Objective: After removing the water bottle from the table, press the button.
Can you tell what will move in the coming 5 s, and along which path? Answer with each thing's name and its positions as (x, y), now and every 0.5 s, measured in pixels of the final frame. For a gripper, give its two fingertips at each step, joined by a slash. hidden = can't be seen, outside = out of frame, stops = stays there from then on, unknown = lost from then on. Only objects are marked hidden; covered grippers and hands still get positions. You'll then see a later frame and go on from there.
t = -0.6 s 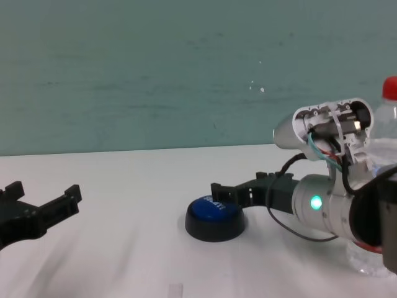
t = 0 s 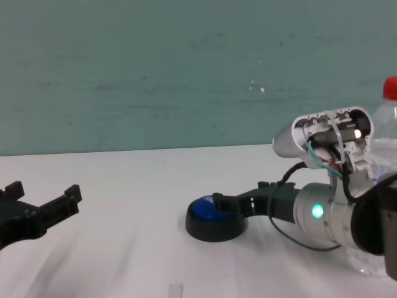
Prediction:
right gripper: (215, 202)/(218, 199) (213, 200)/(217, 198) (212, 199)/(216, 196) (212, 192)/(215, 189) (210, 180)/(215, 178) (208, 161)/(212, 158) (204, 149)/(208, 147) (209, 155)/(213, 152) (222, 163)/(227, 161) (238, 173)/(243, 170) (254, 182)/(259, 179)

